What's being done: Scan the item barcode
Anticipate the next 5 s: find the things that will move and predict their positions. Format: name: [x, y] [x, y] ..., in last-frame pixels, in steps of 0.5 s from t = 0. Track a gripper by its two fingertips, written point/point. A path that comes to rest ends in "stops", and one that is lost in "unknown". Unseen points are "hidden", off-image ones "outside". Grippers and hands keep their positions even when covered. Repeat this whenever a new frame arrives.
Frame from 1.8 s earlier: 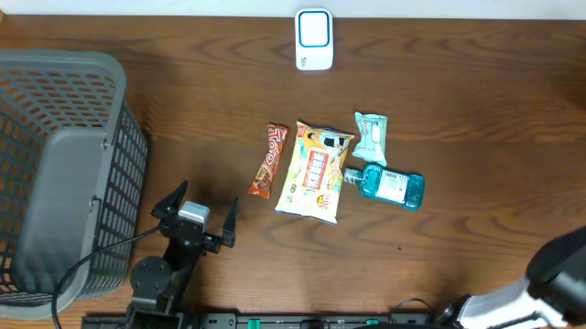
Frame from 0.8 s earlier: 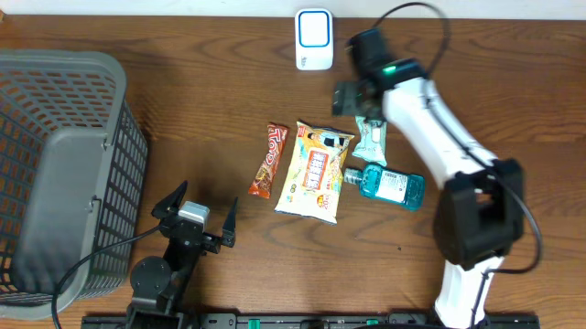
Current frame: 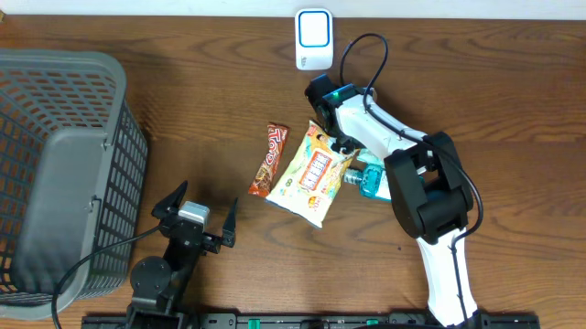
light teal wipes packet: [369, 143] [358, 137] [335, 137] [297, 146] [276, 156] [285, 170] [300, 176] [306, 180] [324, 182] [353, 140] [327, 98]
robot's right gripper: [371, 139]/[381, 139] [356, 132]/[356, 132] [338, 132]/[338, 132] [285, 135]/[285, 135] [269, 152]/[269, 152] [278, 172]/[278, 172] [294, 174]/[294, 174] [300, 175]/[300, 175] [311, 182]/[311, 182] [355, 143]/[355, 143] [320, 109]/[320, 109]

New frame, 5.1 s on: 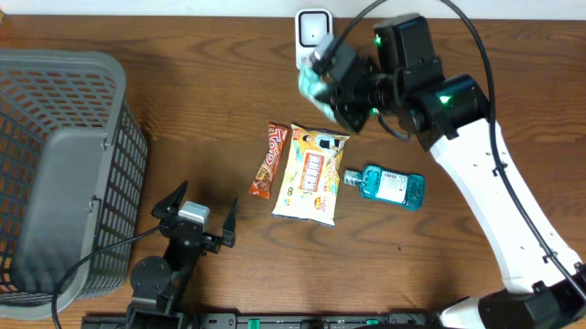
light teal wipes packet: [319, 90] [299, 30] hidden [298, 25] [356, 44] [492, 98] [571, 149] [576, 166] stops
robot's right gripper: [318, 90]/[318, 90] [301, 23]/[301, 23] [299, 16]/[299, 16] [300, 23]/[300, 23] [346, 47]/[346, 47] [525, 80]/[525, 80] outside outside [539, 61]/outside [512, 97]/[566, 118] [499, 101]/[550, 119]

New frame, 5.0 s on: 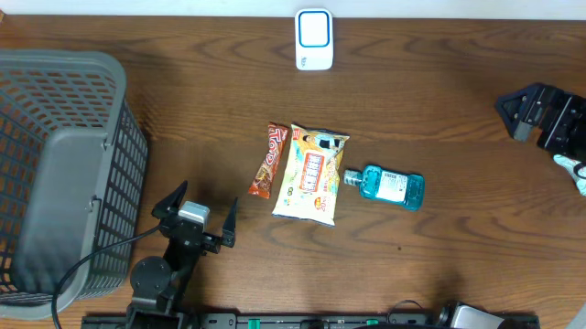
robot's right gripper: [499, 101]/[550, 119] [458, 105]/[505, 111] [449, 143]/[507, 121] [433, 193]/[490, 168] [397, 215]/[436, 176] [390, 242]/[424, 193] [386, 286]/[418, 230] [381, 247]/[412, 197] [382, 209]/[408, 181] [384, 193]/[408, 177] [351, 172]/[369, 165]

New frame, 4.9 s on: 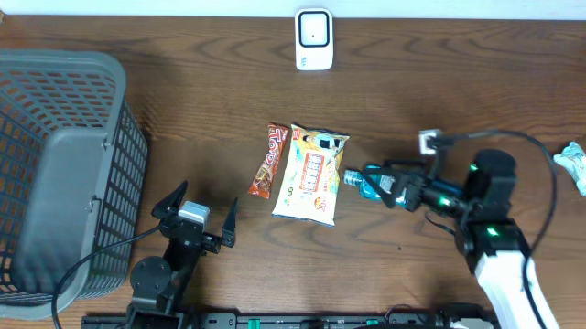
blue mouthwash bottle: [386, 186] [386, 186] [386, 186] [386, 186] [386, 186] hidden hidden [399, 203] [396, 219] stops
robot's right gripper: [363, 171]/[382, 163] [337, 173]/[355, 166] [331, 175]/[357, 172] [334, 171]/[372, 156] [340, 185]/[374, 162] [339, 184]/[367, 161] [348, 184]/[361, 172] [358, 189]/[368, 180] [353, 157]/[359, 153] [355, 182]/[376, 166] [359, 195]/[379, 181]

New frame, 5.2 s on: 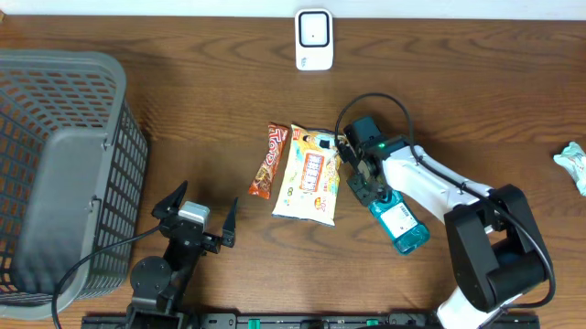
blue mouthwash bottle: [396, 219] [388, 206] [370, 176] [358, 144] [356, 124] [353, 109] stops
robot's right gripper: [364, 192]/[377, 184] [363, 182]/[370, 178] [349, 142]/[356, 138] [348, 112]/[357, 108] [350, 101]/[359, 97] [357, 93]/[370, 93] [350, 92]/[382, 96] [345, 127]/[382, 96] [368, 105]/[396, 65] [356, 114]/[374, 76] [350, 116]/[366, 82]

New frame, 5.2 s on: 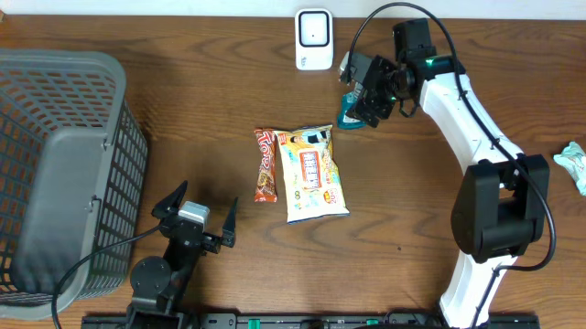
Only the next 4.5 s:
robot's right gripper: [348, 112]/[363, 79] [344, 112]/[360, 75] [347, 106]/[352, 94] [348, 110]/[354, 98] [345, 120]/[360, 97] [345, 105]/[368, 70] [332, 109]/[352, 74] [333, 110]/[352, 78] [340, 99]/[346, 89] [343, 101]/[351, 93]

